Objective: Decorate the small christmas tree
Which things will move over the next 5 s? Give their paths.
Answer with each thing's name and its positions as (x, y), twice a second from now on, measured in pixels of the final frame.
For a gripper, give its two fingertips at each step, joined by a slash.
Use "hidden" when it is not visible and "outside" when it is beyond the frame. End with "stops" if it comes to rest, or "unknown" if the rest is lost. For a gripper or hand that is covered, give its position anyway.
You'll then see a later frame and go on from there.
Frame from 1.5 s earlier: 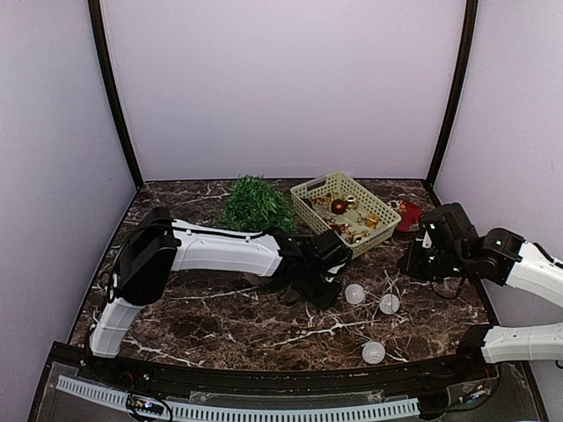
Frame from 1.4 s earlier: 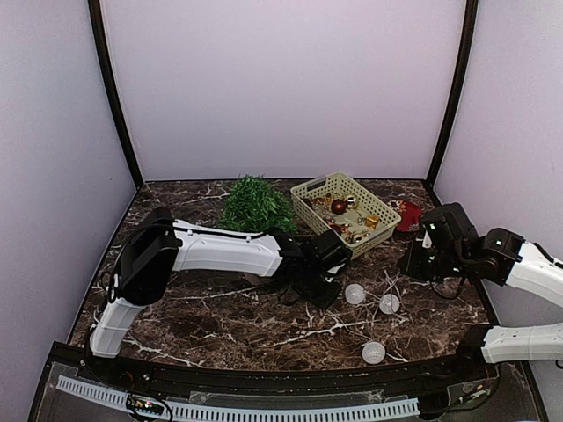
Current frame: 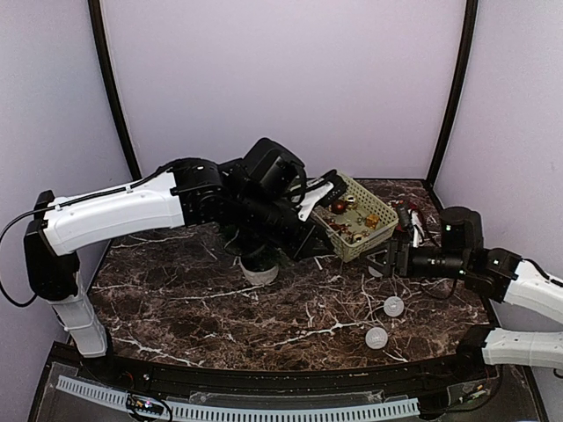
string lights with white balls: (362, 292) (362, 292) (361, 292) (356, 284) (342, 265) (325, 256) (318, 255) (317, 258) (314, 266) (310, 269) (304, 268)
robot's left gripper: (331, 251)/(332, 251) (316, 258)/(316, 258) (311, 250)/(311, 250) (287, 260)/(287, 260) (263, 254)/(264, 254) (243, 256)/(251, 257) (232, 213)/(252, 224) (279, 204)/(297, 218) (290, 212)/(291, 212) (284, 218)/(284, 218) (280, 220)/(281, 221)
robot's right gripper: (361, 257)/(376, 258) (333, 275)/(350, 269) (330, 291)/(349, 282) (351, 265)/(351, 265) (345, 223)/(346, 223) (314, 192)/(314, 192) (305, 199)/(305, 199) (302, 206)/(303, 206) (308, 221)/(308, 221) (307, 255)/(329, 248) (335, 273)/(357, 270)

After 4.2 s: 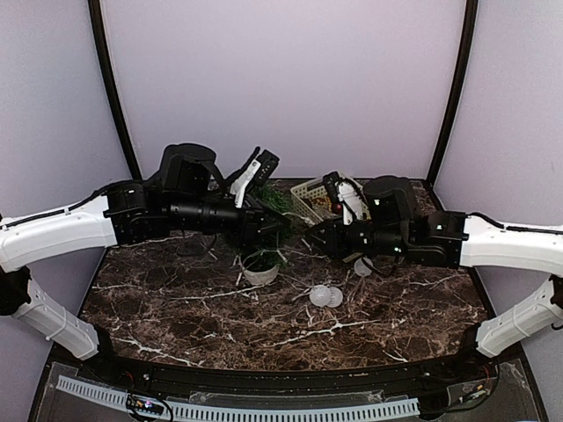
string lights with white balls: (313, 271) (306, 267) (302, 269) (298, 268) (294, 268) (295, 266) (300, 261) (304, 245) (308, 225) (308, 216) (303, 215)
robot's left gripper: (287, 221)/(288, 222) (281, 218)/(281, 218) (279, 220)/(279, 220) (273, 213)/(274, 213) (271, 210)/(271, 210) (262, 201)/(262, 201) (249, 210)/(249, 210) (217, 209)/(218, 209) (212, 186)/(212, 186) (208, 174)/(209, 174) (208, 173)/(209, 173)
robot's right gripper: (307, 233)/(314, 231) (326, 259)/(351, 254) (330, 282)/(346, 280) (307, 274)/(323, 266) (278, 281)/(294, 273) (286, 290)/(297, 285) (298, 277)/(298, 277) (347, 212)/(348, 212) (353, 166)/(353, 166) (344, 156)/(345, 156) (334, 154)/(334, 154)

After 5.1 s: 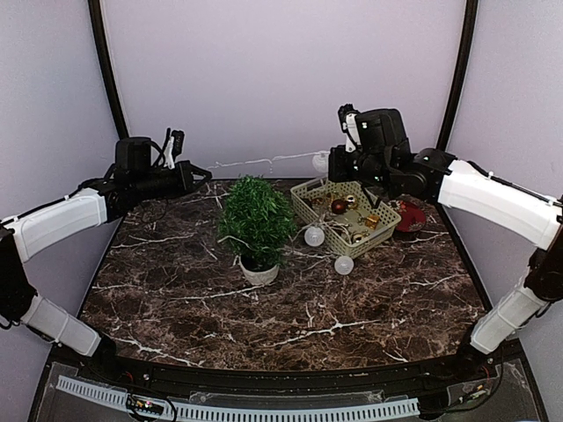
string lights with white balls: (301, 215) (297, 220) (296, 220) (297, 222) (300, 227) (302, 232) (309, 241) (314, 256) (309, 271) (301, 278) (299, 276)
robot's left gripper: (209, 176)/(209, 175) (206, 188)/(207, 188) (198, 184)/(199, 184) (211, 194)/(211, 194) (223, 189)/(224, 189) (230, 201)/(231, 200) (218, 200)/(230, 194) (189, 194)/(207, 190) (210, 207)/(226, 212) (254, 234)/(269, 242) (278, 260)/(289, 265)
robot's right gripper: (332, 157)/(332, 157) (327, 168)/(327, 168) (325, 169)/(326, 169) (329, 170)/(329, 170) (336, 171)/(336, 171) (339, 189)/(339, 189) (344, 211)/(344, 211) (331, 229)/(332, 229) (308, 232)/(308, 232) (288, 242)/(288, 242) (285, 236)/(285, 236)

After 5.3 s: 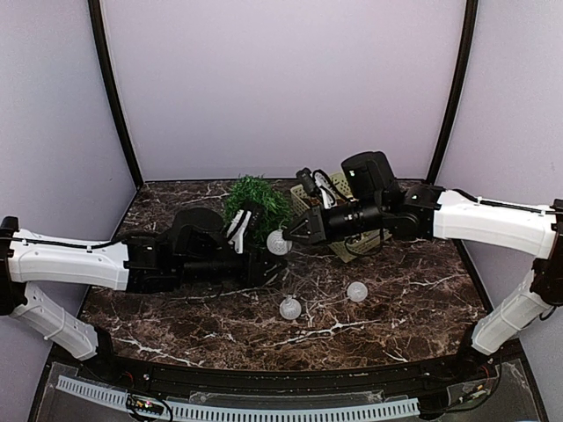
robot's left gripper: (275, 260)/(286, 264) (284, 268)/(285, 268) (283, 279)/(284, 280) (285, 290)/(286, 291) (304, 314)/(306, 316) (266, 286)/(288, 299) (271, 280)/(287, 284) (278, 280)/(290, 284) (283, 278)/(289, 280) (280, 278)/(281, 278) (253, 272)/(254, 273)
robot's right gripper: (284, 236)/(284, 236) (284, 234)/(284, 234) (285, 236)/(285, 236) (283, 233)/(283, 233) (281, 232)/(282, 232) (281, 231)/(281, 231) (280, 221)/(281, 221) (280, 219)/(280, 219) (280, 216)/(280, 216) (282, 217)/(282, 217) (277, 221)/(277, 221)

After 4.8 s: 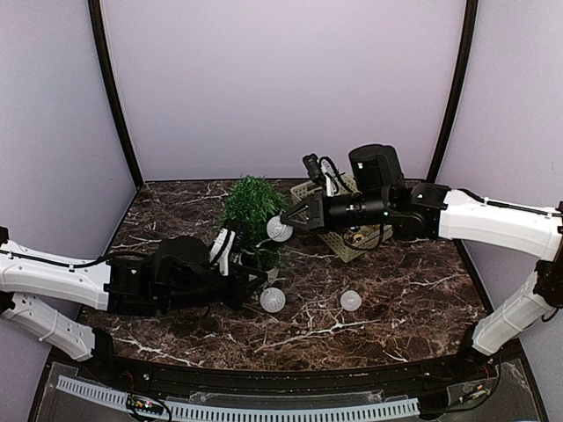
string lights with white balls: (296, 276) (285, 272) (278, 267) (273, 265) (271, 265) (270, 262) (269, 257) (272, 251) (276, 244) (282, 239) (276, 225)
robot's left gripper: (264, 275)/(265, 275) (233, 258)/(234, 258) (216, 246)/(217, 246) (203, 244)/(203, 244) (200, 244)/(200, 243) (195, 238)/(196, 238) (188, 228)/(189, 228) (186, 228)/(186, 228) (185, 229)/(186, 228) (193, 230)/(193, 229) (196, 227)/(197, 227)
robot's right gripper: (282, 220)/(282, 220) (273, 223)/(285, 224) (295, 251)/(312, 246) (262, 314)/(279, 302) (241, 332)/(252, 323) (269, 322)/(269, 321) (310, 293)/(310, 293) (360, 268)/(360, 268) (387, 222)/(388, 222) (365, 189)/(366, 189) (298, 185)/(298, 185)

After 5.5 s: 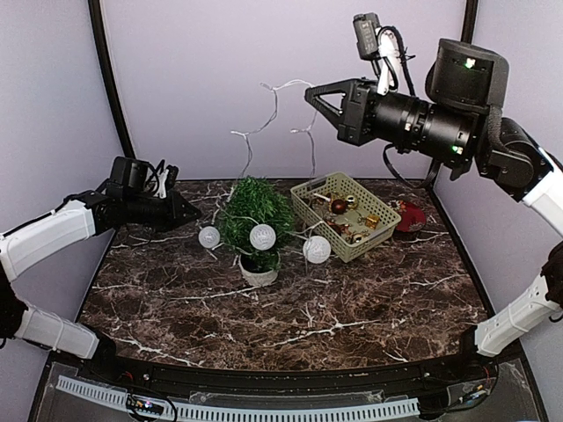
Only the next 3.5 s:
string lights with white balls: (269, 209) (272, 205) (274, 208) (276, 211) (278, 214) (279, 215) (280, 215) (275, 212)
robot's left gripper: (198, 216)/(201, 215) (173, 202)/(193, 200) (199, 210)/(214, 220) (216, 216)/(230, 225) (219, 215)/(233, 224) (221, 217)/(233, 224) (224, 224)/(229, 228) (218, 219)/(219, 220)
robot's right gripper: (307, 93)/(308, 93) (313, 80)/(313, 80) (314, 80)/(315, 80) (323, 80)/(324, 80) (323, 84)/(324, 84) (329, 85)/(329, 85) (333, 85)/(333, 85) (335, 85)/(336, 85)

